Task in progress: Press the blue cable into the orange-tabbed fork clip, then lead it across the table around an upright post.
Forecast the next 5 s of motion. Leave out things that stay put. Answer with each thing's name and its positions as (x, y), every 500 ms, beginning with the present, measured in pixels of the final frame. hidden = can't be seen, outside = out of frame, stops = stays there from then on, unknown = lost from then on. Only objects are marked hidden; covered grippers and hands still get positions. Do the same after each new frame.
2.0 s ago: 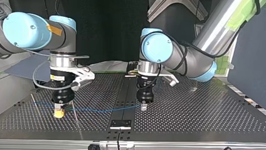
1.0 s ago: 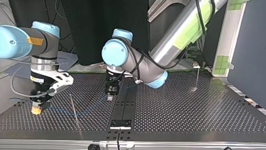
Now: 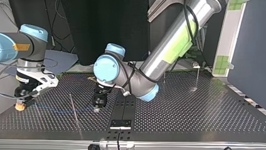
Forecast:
blue cable: (91, 108) (84, 114) (86, 111) (88, 109) (90, 106) (93, 102) (99, 99) (101, 99) stops
robot's left gripper: (96, 112) (88, 118) (90, 116) (92, 109) (94, 110) (98, 103) stops
robot's right gripper: (25, 104) (21, 102) (28, 100) (29, 101) (33, 103) (49, 97) (59, 91) (61, 87) (64, 80) (66, 73) (67, 65)

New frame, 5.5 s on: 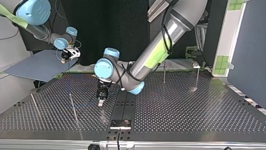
robot's left gripper: (100, 103) (101, 102) (101, 102) (104, 102) (107, 101) (109, 91) (117, 85) (114, 84) (116, 83) (102, 90) (88, 97)
robot's right gripper: (65, 61) (65, 59) (68, 56) (69, 57) (69, 57) stops

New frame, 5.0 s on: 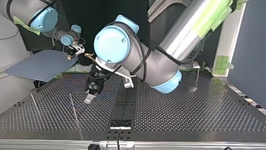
robot's left gripper: (88, 97) (88, 94) (81, 90) (85, 89) (86, 88) (95, 88) (97, 89) (97, 89) (98, 89) (109, 93) (109, 93)

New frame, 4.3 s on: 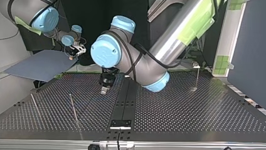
robot's left gripper: (105, 89) (109, 93) (110, 92) (112, 87) (115, 79) (121, 75) (127, 69) (131, 63) (135, 56) (139, 50) (142, 41)

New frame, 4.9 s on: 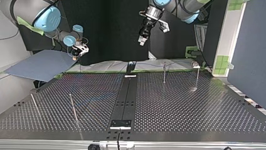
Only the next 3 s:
robot's left gripper: (141, 43) (146, 34) (145, 36) stops

